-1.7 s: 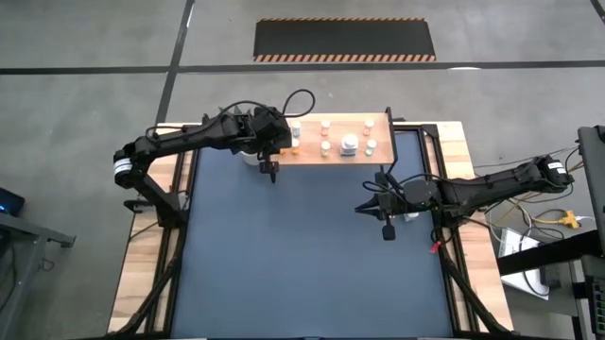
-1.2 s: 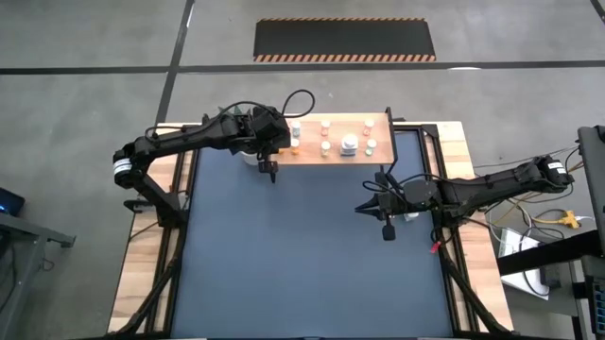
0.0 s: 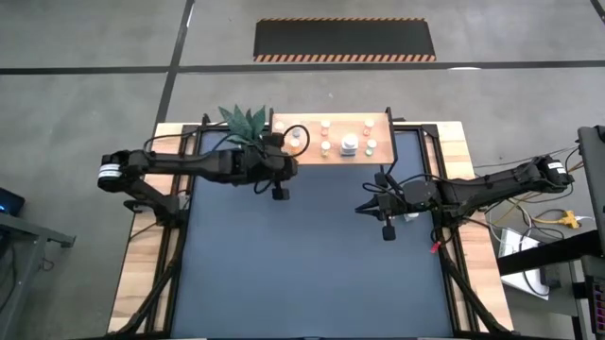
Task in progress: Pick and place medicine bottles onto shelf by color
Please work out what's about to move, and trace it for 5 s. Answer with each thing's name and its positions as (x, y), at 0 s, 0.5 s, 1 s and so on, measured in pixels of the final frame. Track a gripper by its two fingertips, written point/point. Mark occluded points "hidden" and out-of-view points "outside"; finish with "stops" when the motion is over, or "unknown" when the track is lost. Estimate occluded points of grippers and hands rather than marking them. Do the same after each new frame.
robot's left gripper: (299, 163)/(299, 164) (294, 152)/(294, 153) (292, 163)/(292, 165) (275, 164)/(276, 165) (270, 165)/(271, 166) (270, 165)/(271, 167) (270, 165)/(271, 167) (270, 165)/(271, 167) (270, 165)/(271, 167) (272, 175)/(272, 176) (276, 186)/(276, 187)
robot's right gripper: (355, 211)/(355, 211) (355, 211)/(355, 211) (351, 201)/(351, 201) (325, 161)/(325, 161) (298, 141)/(298, 141) (294, 141)/(294, 141) (293, 140)/(293, 140) (294, 141)/(294, 141) (295, 140)/(295, 140) (301, 144)/(301, 144) (327, 169)/(327, 169)

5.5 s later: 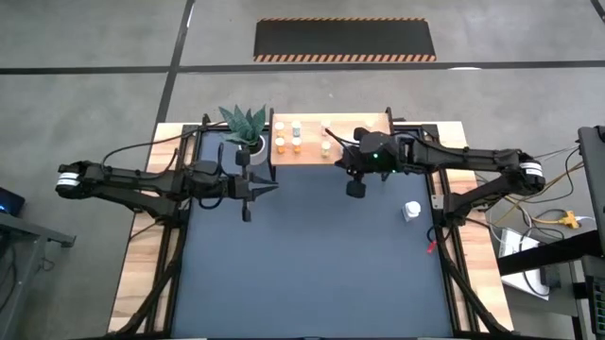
robot's left gripper: (278, 184)/(278, 185) (278, 185)/(278, 186) (273, 189)/(273, 190) (261, 191)/(261, 192) (254, 190)/(255, 191) (256, 185)/(257, 186) (257, 180)/(257, 181) stops
robot's right gripper: (334, 163)/(334, 163) (346, 190)/(346, 190) (369, 211)/(369, 211) (385, 208)/(385, 208) (394, 204)/(394, 204) (392, 194)/(392, 194) (412, 203)/(412, 203) (407, 211)/(414, 207) (402, 216)/(419, 209) (402, 212)/(418, 206) (402, 209)/(418, 202)

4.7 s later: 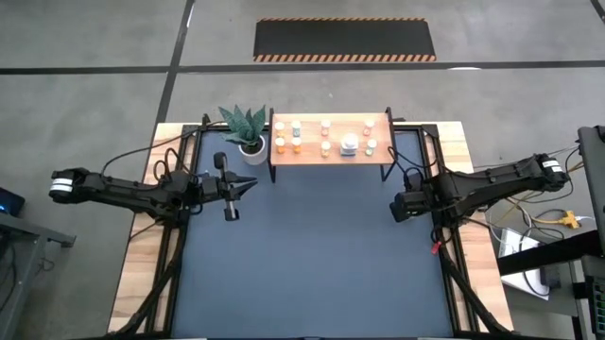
large white medicine bottle: hidden hidden hidden (368, 213) (352, 213) (350, 218) (329, 206) (331, 159) (338, 135) (344, 119) (344, 118)
robot's left gripper: (256, 179)/(257, 181) (256, 179)/(257, 180) (251, 174)/(251, 175) (252, 174)/(253, 176) (293, 176)/(293, 177) (299, 178)/(299, 179) (298, 184)/(299, 193) (287, 176)/(288, 193) stops
robot's right gripper: (402, 209)/(418, 203) (403, 211)/(417, 204) (395, 211)/(402, 206) (367, 216)/(370, 207) (354, 217)/(355, 207) (353, 219)/(353, 209) (335, 216)/(335, 205) (334, 163)/(333, 152) (345, 120)/(345, 109) (346, 115)/(345, 105) (345, 119)/(344, 110)

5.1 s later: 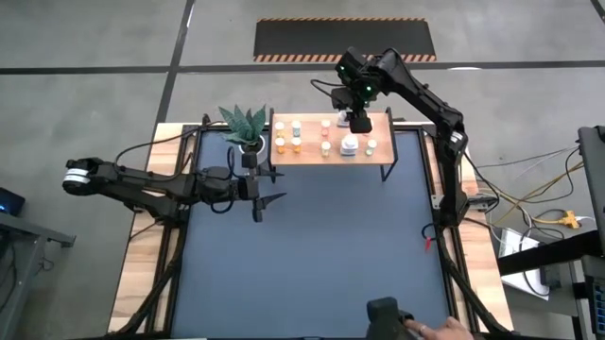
robot's right gripper: (346, 119)/(344, 110) (346, 121)/(345, 113) (346, 124)/(344, 115) (345, 124)/(344, 114) (344, 124)/(342, 113) (345, 123)/(343, 110) (344, 117)/(345, 113) (344, 117)/(344, 117) (348, 118)/(348, 118) (355, 119)/(355, 119) (352, 126)/(352, 126)

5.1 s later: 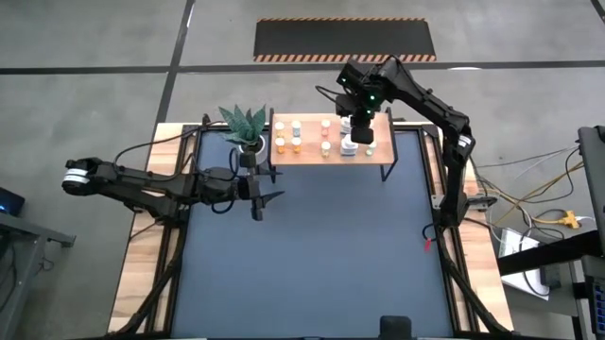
robot's left gripper: (282, 174)/(284, 190) (282, 174)/(284, 190) (282, 174)/(284, 190) (282, 174)/(284, 190) (282, 174)/(284, 190) (280, 176)/(282, 192) (255, 194)/(255, 200) (248, 197)/(248, 197) (245, 203)/(245, 204) (240, 202)/(240, 203) (242, 188)/(242, 188)
robot's right gripper: (352, 127)/(352, 127) (355, 125)/(355, 125) (360, 119)/(360, 119) (359, 115)/(359, 115) (358, 114)/(358, 114) (350, 133)/(350, 133) (362, 191)/(362, 191) (370, 206)/(370, 206) (386, 199)/(386, 199) (389, 206)/(389, 206) (382, 217)/(382, 217)

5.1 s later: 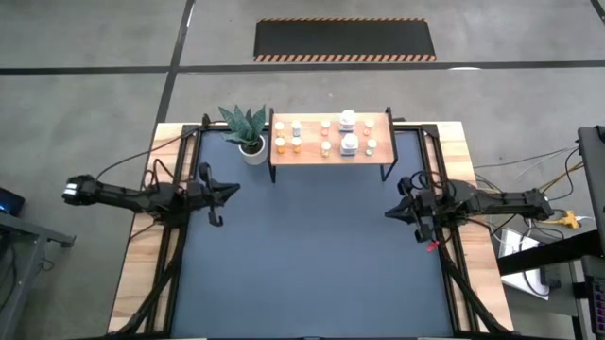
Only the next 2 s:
robot's left gripper: (242, 188)/(242, 189) (245, 191)/(245, 191) (247, 193)/(247, 193) (249, 195)/(249, 195) (251, 197)/(251, 198)

